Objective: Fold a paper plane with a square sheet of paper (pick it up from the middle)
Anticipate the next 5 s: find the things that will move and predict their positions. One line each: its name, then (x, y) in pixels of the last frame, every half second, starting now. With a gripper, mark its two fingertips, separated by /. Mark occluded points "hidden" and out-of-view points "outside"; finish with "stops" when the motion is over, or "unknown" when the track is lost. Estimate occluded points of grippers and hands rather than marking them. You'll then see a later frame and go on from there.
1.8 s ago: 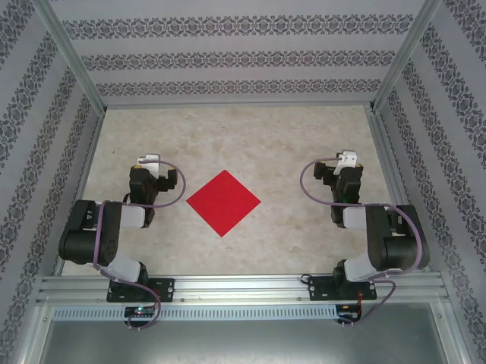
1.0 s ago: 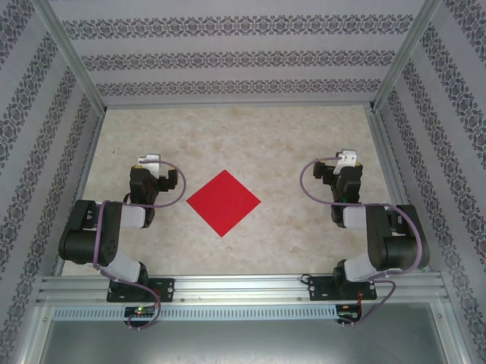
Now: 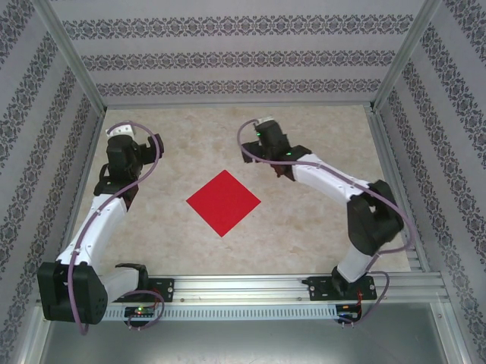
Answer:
red paper sheet: (223, 202) (223, 202) (234, 199) (247, 194) (260, 189) (260, 189) (260, 189) (260, 185) (262, 189) stops
robot's left gripper: (125, 146)/(153, 138) (126, 153)/(154, 145) (126, 154)/(153, 145) (126, 155)/(154, 146) (127, 155)/(155, 147) (129, 156)/(157, 148) (130, 156)/(157, 148) (129, 155)/(157, 147) (131, 156)/(158, 148) (138, 158)/(164, 150) (142, 161)/(166, 152)
robot's right gripper: (248, 148)/(274, 143) (223, 183)/(243, 169) (231, 190)/(251, 175) (262, 179)/(286, 173) (253, 180)/(277, 173) (248, 191)/(270, 182) (249, 192)/(271, 184) (251, 190)/(271, 183) (252, 189)/(275, 182) (257, 201)/(280, 193) (259, 200)/(275, 196)

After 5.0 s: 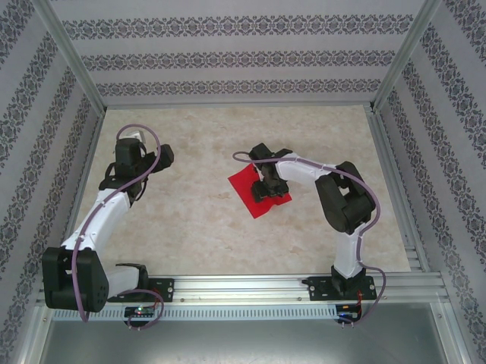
red paper sheet: (260, 189) (233, 179) (229, 180) (227, 176) (228, 177) (230, 179) (238, 178) (244, 180) stops
robot's left gripper: (142, 161)/(166, 151) (167, 179)/(183, 168) (193, 188)/(205, 177) (211, 193)/(220, 182) (217, 182)/(220, 177) (218, 177)/(218, 176) (228, 173)/(228, 172) (241, 178)/(241, 178) (241, 180)/(242, 179) (240, 183)/(240, 183) (232, 179)/(239, 176)
robot's right gripper: (259, 200)/(275, 195) (235, 186)/(242, 187) (232, 185)/(237, 188) (234, 178)/(238, 183) (232, 176)/(236, 181) (234, 181)/(241, 190) (249, 179)/(263, 187) (249, 178)/(264, 182) (248, 176)/(261, 180) (251, 180)/(260, 183) (252, 181)/(261, 184)

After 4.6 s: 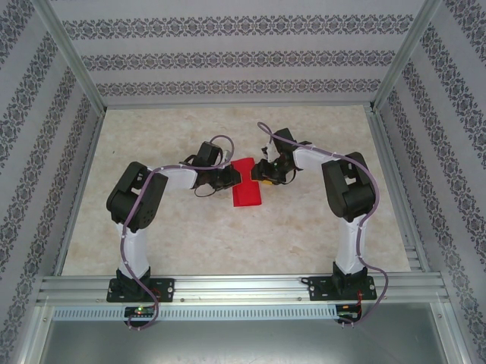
robot's left gripper: (239, 183)/(241, 182) (229, 175)/(237, 172) (226, 173)/(232, 169) (226, 173)/(232, 170) (232, 175)/(235, 173) (235, 177)/(237, 176) (235, 178)/(236, 177) (235, 178)/(236, 177) (234, 175)/(238, 172) (234, 176)/(237, 174) (231, 176)/(234, 175)

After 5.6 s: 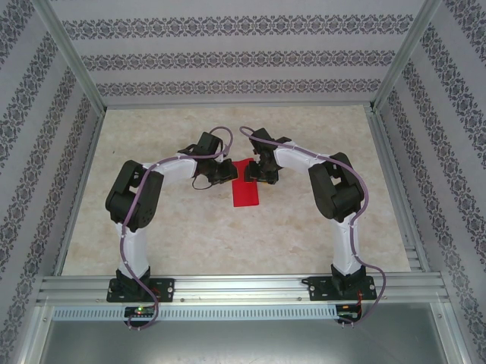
robot's right gripper: (250, 184)/(263, 185) (250, 184)/(263, 185) (250, 184)/(263, 185) (250, 184)/(263, 185) (249, 182)/(262, 184) (257, 173)/(267, 175) (242, 178)/(244, 178) (249, 181)/(250, 181) (257, 180)/(259, 181) (245, 185)/(246, 186) (258, 193)/(260, 193)

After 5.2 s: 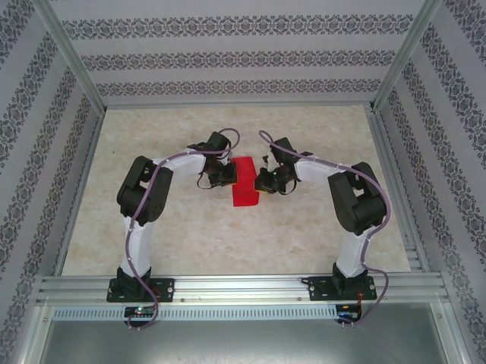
robot's right gripper: (255, 190)/(257, 191) (243, 192)/(245, 192) (253, 202)/(255, 202) (253, 173)/(254, 174) (245, 173)/(245, 173) (252, 167)/(252, 167) (243, 166)/(243, 166) (251, 166)/(251, 166) (259, 158)/(259, 158) (243, 176)/(243, 176) (262, 176)/(262, 176)

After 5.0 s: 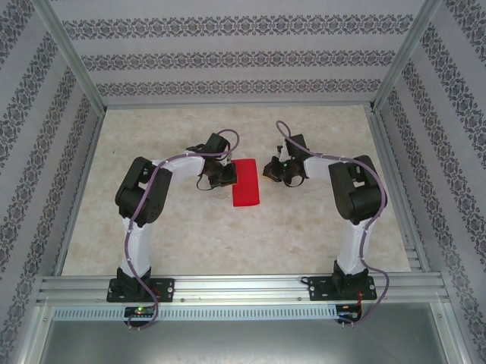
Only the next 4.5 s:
red paper sheet: (245, 183) (245, 183) (245, 183) (245, 182) (245, 182) (250, 186) (255, 190) stops
robot's left gripper: (232, 186)/(233, 186) (232, 186)/(233, 186) (232, 186)/(233, 186) (232, 184)/(236, 183) (214, 173)/(223, 170) (209, 185)/(219, 181) (231, 197)/(235, 195) (246, 199)/(248, 199) (250, 204)/(250, 204) (249, 206)/(250, 206)
robot's right gripper: (262, 176)/(262, 176) (247, 191)/(247, 191) (252, 200)/(252, 200) (257, 194)/(258, 194) (245, 165)/(247, 165) (250, 170)/(252, 171) (271, 184)/(273, 185) (268, 198)/(268, 198) (258, 195)/(258, 195) (256, 200)/(256, 200)

